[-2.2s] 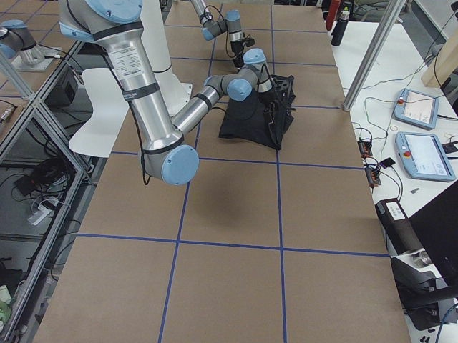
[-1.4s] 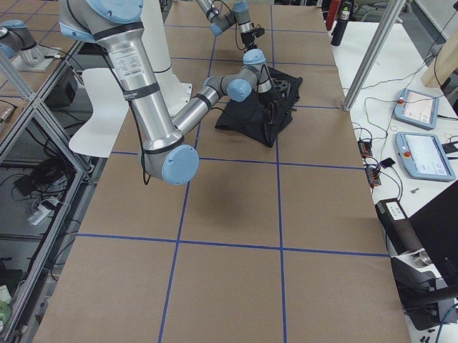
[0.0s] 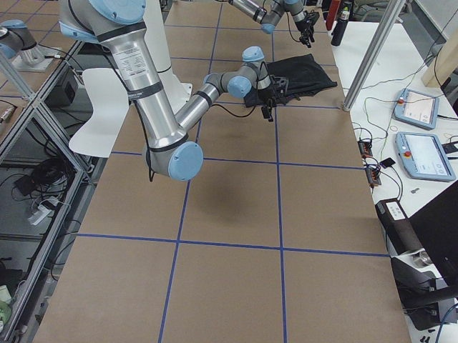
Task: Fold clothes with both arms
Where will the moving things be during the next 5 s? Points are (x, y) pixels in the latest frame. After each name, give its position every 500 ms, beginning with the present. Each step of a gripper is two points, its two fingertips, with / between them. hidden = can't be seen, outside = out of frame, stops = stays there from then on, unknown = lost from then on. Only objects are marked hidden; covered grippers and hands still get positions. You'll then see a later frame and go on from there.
black garment: (288, 81) (287, 81) (286, 81) (286, 81) (286, 81) (286, 81) (286, 81) (285, 82) (281, 84) (270, 88) (269, 89)
robot's left gripper: (312, 42)/(309, 48) (308, 34)/(301, 42) stops
robot's right gripper: (275, 106)/(272, 120) (286, 95)/(282, 108) (283, 91)/(280, 102) (278, 93)/(276, 101) (276, 96)/(274, 104) (275, 98)/(273, 104) (273, 99)/(273, 100) (272, 96)/(272, 97) (256, 96)/(256, 97) (246, 98)/(246, 99) (250, 94)/(249, 99)

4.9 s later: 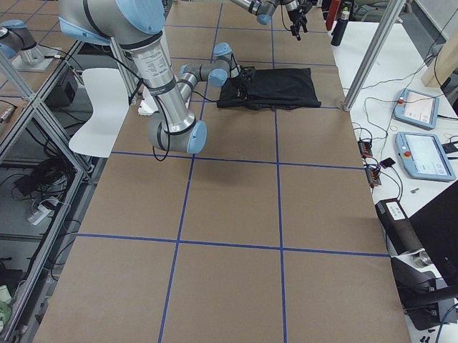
black garment: (269, 89) (269, 89) (268, 89) (268, 89) (268, 89) (268, 89) (268, 89) (268, 89) (265, 92) (260, 95) (260, 95)
robot's right gripper: (249, 96)/(248, 99) (251, 81)/(249, 93) (252, 85)/(253, 93) (249, 86)/(251, 92) (242, 90)/(244, 93) (237, 92)/(238, 95) (237, 93)/(237, 93) (237, 95)/(237, 95) (230, 107)/(230, 107) (230, 107)/(231, 110) (248, 94)/(250, 102)

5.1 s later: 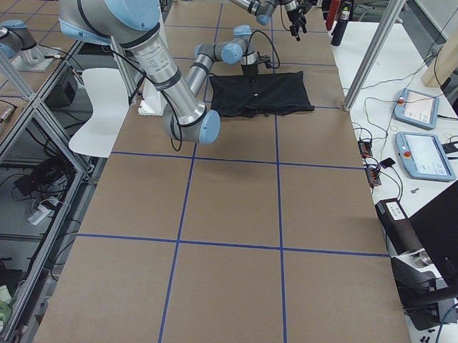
robot's left gripper: (305, 34)/(298, 42) (305, 34)/(298, 41) (305, 34)/(298, 42) (305, 34)/(298, 42) (305, 35)/(298, 42) (304, 35)/(298, 43) (304, 36)/(298, 43) (304, 36)/(297, 43) (304, 36)/(298, 42) (288, 43)/(283, 47) (255, 54)/(251, 57)
robot's right gripper: (252, 92)/(254, 100) (273, 98)/(275, 105) (279, 103)/(281, 110) (276, 103)/(278, 110) (274, 103)/(276, 110) (273, 106)/(276, 113) (278, 109)/(281, 115) (283, 116)/(286, 123) (286, 104)/(290, 111) (274, 99)/(276, 109) (256, 97)/(256, 110)

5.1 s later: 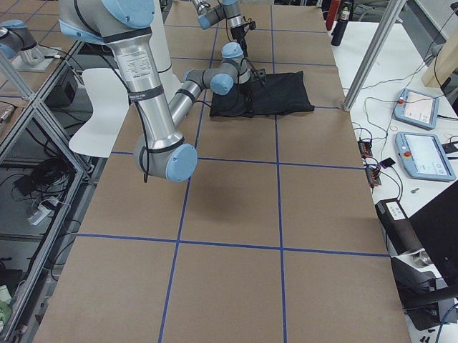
robot's left gripper: (249, 57)/(246, 60) (229, 68)/(226, 73) (221, 73)/(218, 79) (219, 73)/(216, 80) (216, 74)/(213, 80) (214, 75)/(212, 81) stops
robot's right gripper: (254, 98)/(254, 111) (248, 102)/(248, 115) (248, 102)/(248, 115) (248, 102)/(248, 115) (248, 102)/(248, 116) (247, 102)/(247, 116) (247, 102)/(247, 116) (247, 102)/(247, 116) (245, 102)/(245, 116) (245, 101)/(243, 114) (250, 106)/(249, 117)

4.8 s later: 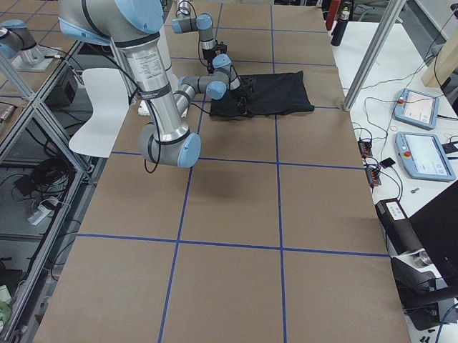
black garment: (260, 95) (260, 95) (260, 95) (260, 95) (258, 95) (248, 96) (251, 96) (254, 96) (259, 96) (268, 99) (274, 100)
robot's left gripper: (214, 79)/(214, 79) (214, 79)/(214, 79) (214, 79)/(214, 79) (214, 79)/(214, 79) (214, 78)/(214, 78) (212, 69)/(212, 69) (212, 56)/(212, 56) (233, 52)/(233, 52) (256, 47)/(256, 47) (274, 56)/(274, 57) (292, 70)/(292, 71)
robot's right gripper: (249, 103)/(247, 115) (252, 111)/(251, 120) (253, 111)/(252, 117) (253, 113)/(252, 114) (250, 110)/(249, 111) (234, 106)/(234, 108) (230, 105)/(230, 106) (238, 105)/(238, 106) (247, 105)/(247, 106) (259, 105)/(259, 106) (268, 106)/(268, 107)

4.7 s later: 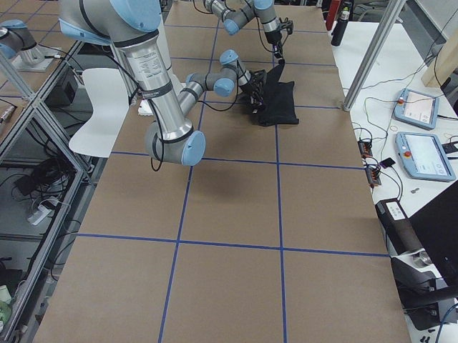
black garment: (270, 99) (275, 100) (278, 101) (280, 102) (281, 102) (281, 102) (282, 102) (284, 104) (288, 107) (291, 111) (292, 111)
robot's left gripper: (280, 62)/(280, 62) (296, 74)/(296, 74) (301, 78)/(301, 78) (305, 70)/(304, 75) (302, 46)/(297, 54) (300, 43)/(294, 51) stops
robot's right gripper: (262, 105)/(262, 106) (270, 108)/(270, 109) (273, 113)/(273, 114) (279, 109)/(277, 115) (277, 92)/(275, 104) (260, 91)/(257, 100) (257, 95)/(254, 102) (267, 94)/(267, 94) (290, 99)/(290, 99) (312, 117)/(312, 117) (318, 108)/(317, 113)

